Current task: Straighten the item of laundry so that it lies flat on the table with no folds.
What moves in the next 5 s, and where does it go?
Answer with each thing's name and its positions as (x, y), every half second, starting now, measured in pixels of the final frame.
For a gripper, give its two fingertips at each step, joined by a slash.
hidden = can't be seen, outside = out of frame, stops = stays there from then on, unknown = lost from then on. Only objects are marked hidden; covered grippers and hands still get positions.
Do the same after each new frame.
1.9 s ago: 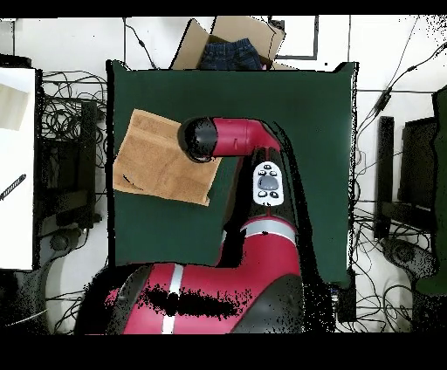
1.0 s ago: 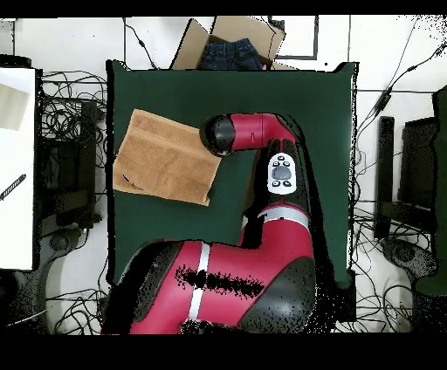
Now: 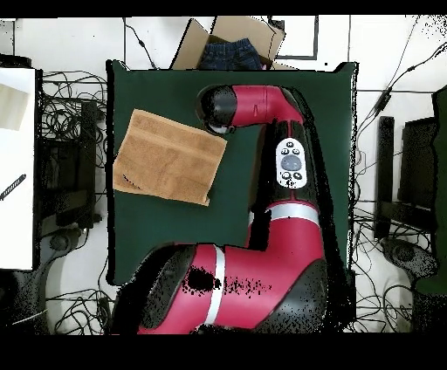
gripper: (223, 108)/(236, 112) (247, 97)/(260, 99) (246, 119)/(258, 121) (228, 129)/(241, 129) (221, 132)/(234, 133) (224, 136)/(237, 136) (223, 154)/(236, 154) (217, 162)/(230, 162) (209, 158)/(222, 158) (199, 161)/(212, 162) (201, 161)/(214, 162)

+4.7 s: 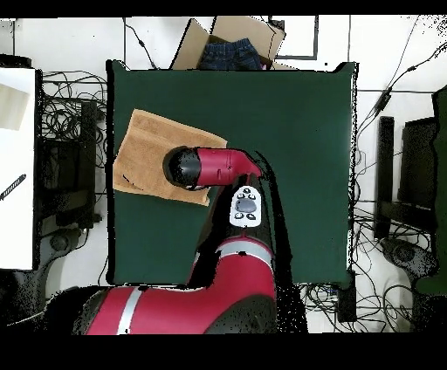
tan towel: (169, 158) (169, 158) (170, 157) (170, 157) (170, 157) (170, 157) (171, 157) (172, 158) (173, 158) (175, 158) (179, 160)
gripper: (196, 162)/(209, 163) (207, 160)/(219, 162) (208, 159)/(220, 161) (207, 158)/(218, 160) (209, 158)/(209, 158) (209, 158)/(209, 158) (210, 157)/(210, 157) (213, 155)/(213, 155) (214, 156)/(214, 156) (217, 156)/(217, 156) (220, 156)/(220, 156)

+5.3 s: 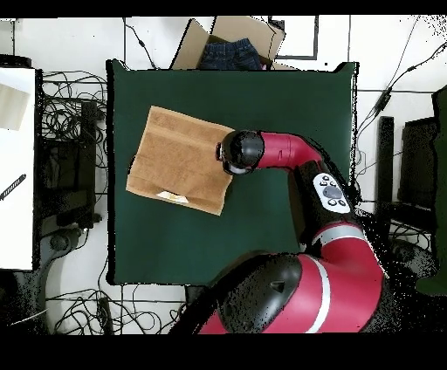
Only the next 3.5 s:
tan towel: (184, 161) (202, 159) (215, 155) (222, 153) stops
gripper: (229, 153)/(229, 153) (247, 143)/(247, 143) (262, 139)/(262, 139) (267, 137)/(267, 137) (267, 136)/(268, 136) (265, 132)/(278, 134) (273, 127)/(286, 128) (275, 126)/(288, 127)

